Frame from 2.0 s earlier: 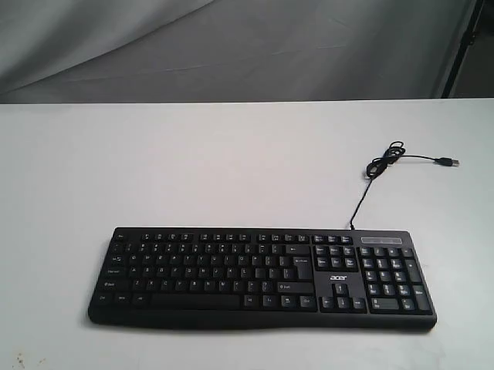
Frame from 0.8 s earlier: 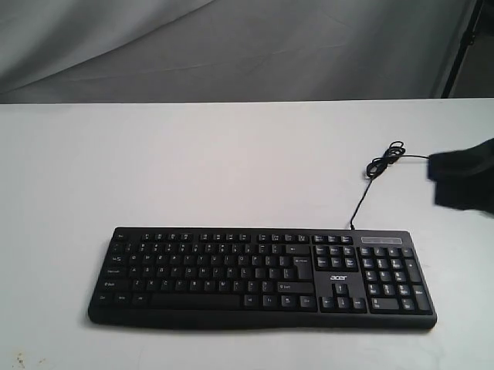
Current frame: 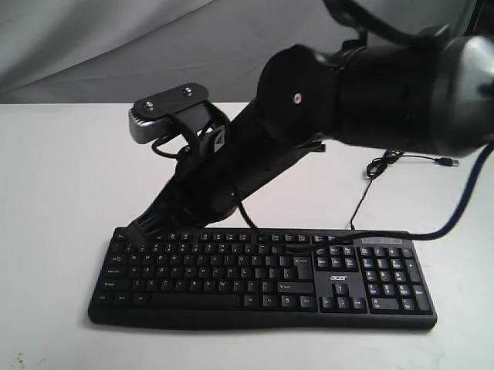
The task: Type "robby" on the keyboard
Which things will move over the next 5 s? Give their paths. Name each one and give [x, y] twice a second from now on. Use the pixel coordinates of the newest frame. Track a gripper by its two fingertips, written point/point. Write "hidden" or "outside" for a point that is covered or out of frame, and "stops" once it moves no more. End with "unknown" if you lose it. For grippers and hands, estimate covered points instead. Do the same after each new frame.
robot's right gripper: [135, 217]/[135, 217] [128, 228]/[128, 228] [136, 250]/[136, 250] [137, 247]/[137, 247] [139, 251]/[139, 251] [196, 230]/[196, 230] [212, 243]/[212, 243] [213, 247]/[213, 247] [209, 246]/[209, 246] [169, 240]/[169, 240] [158, 270]/[158, 270]

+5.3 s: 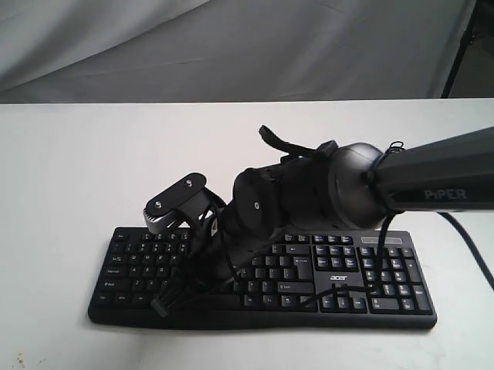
robot's right gripper: [158, 276]/[158, 276] [157, 274]/[157, 274] [160, 279]/[160, 279] [167, 235]/[167, 235] [170, 245]/[170, 245] [172, 252]/[172, 252] [171, 190]/[171, 190] [289, 207]/[289, 207] [312, 201]/[312, 201] [457, 211]/[457, 211] outside

